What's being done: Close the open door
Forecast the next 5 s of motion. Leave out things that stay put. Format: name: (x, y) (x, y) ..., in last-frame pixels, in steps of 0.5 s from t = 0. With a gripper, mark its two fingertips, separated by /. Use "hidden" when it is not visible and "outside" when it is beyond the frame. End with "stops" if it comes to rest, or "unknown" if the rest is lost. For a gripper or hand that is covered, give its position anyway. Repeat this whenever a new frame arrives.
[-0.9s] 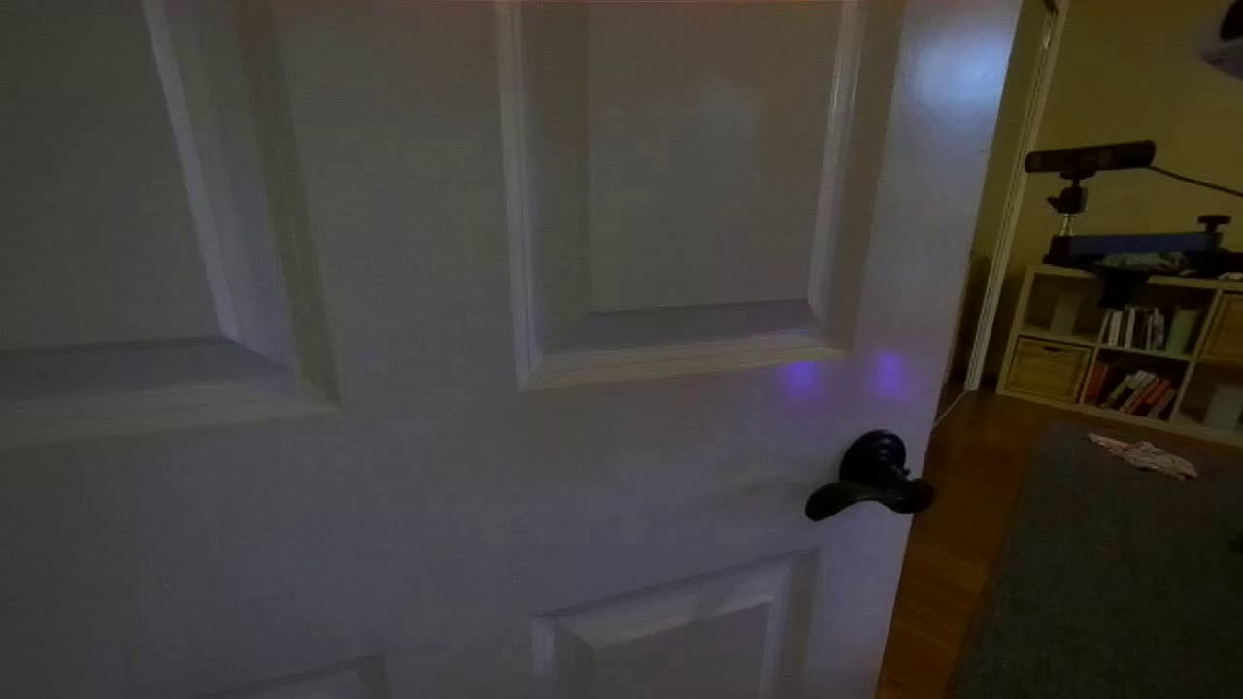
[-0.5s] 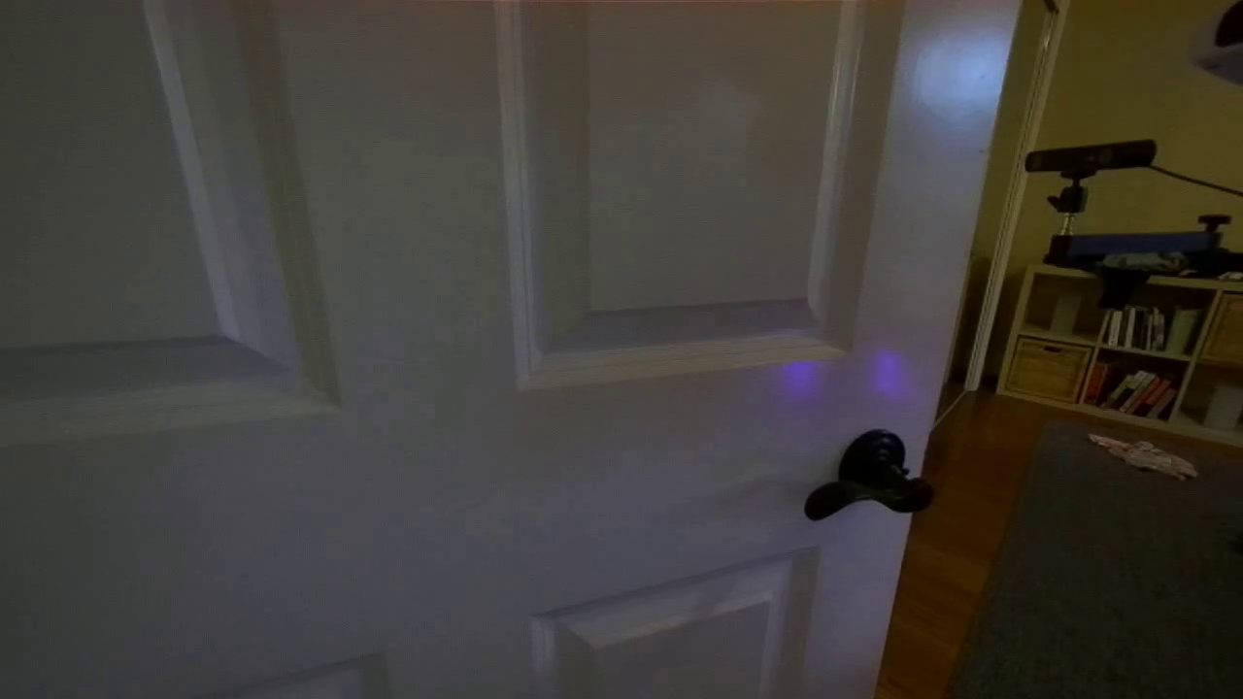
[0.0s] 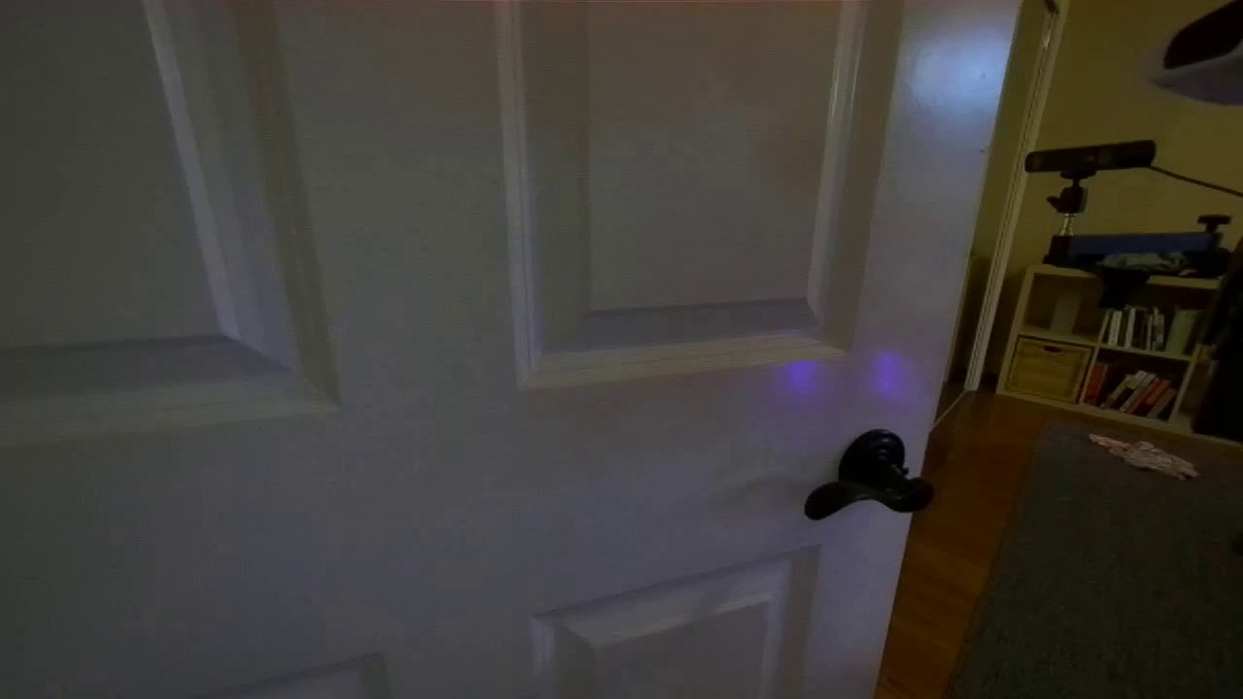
white paneled door: (482, 342) (482, 342) (482, 342) (481, 342) (466, 342) (441, 342) (409, 343) (386, 344) (367, 345) (351, 346) (338, 346)
gripper: (1223, 442)/outside (1049, 405)/(1043, 440) (980, 374)/(963, 386) (940, 331)/(935, 333) (904, 308)/(900, 310) (842, 309)/(837, 311) (771, 319)/(766, 320) (718, 313)/(713, 314) (677, 312)/(673, 313) (650, 311)/(646, 312) (621, 305)/(617, 306)

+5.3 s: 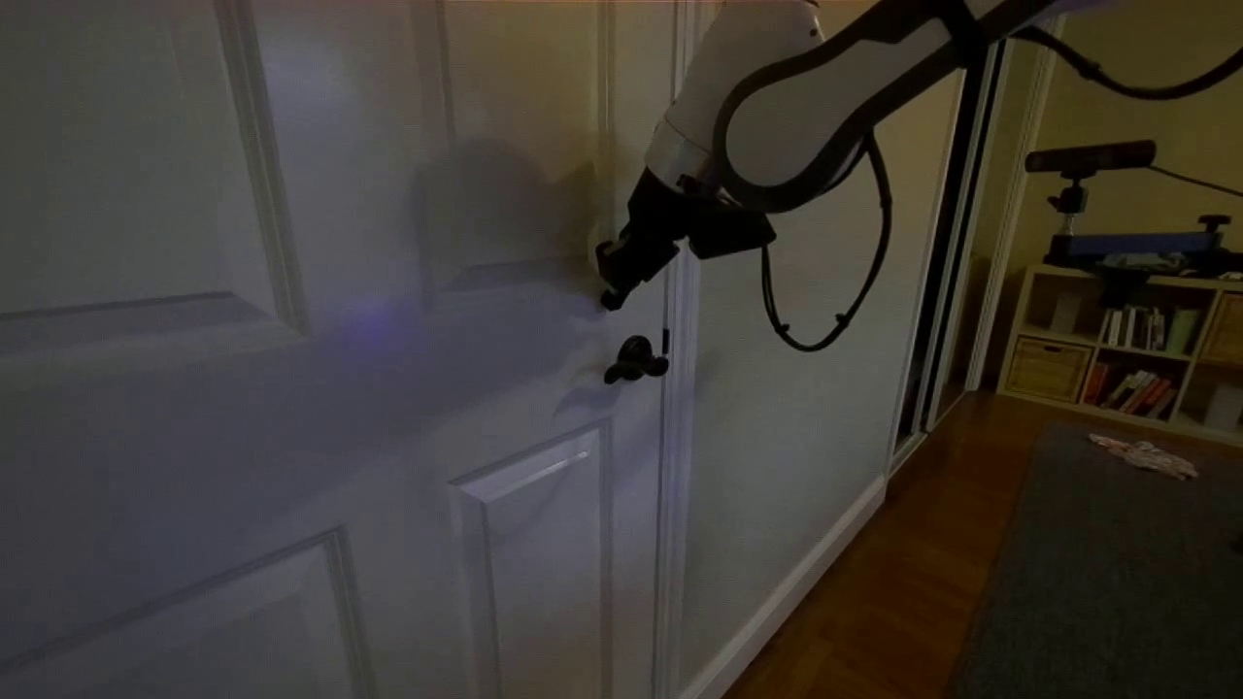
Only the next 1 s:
gripper: (612, 303)/(608, 304) (608, 306)/(604, 307) (644, 368)/(621, 380)

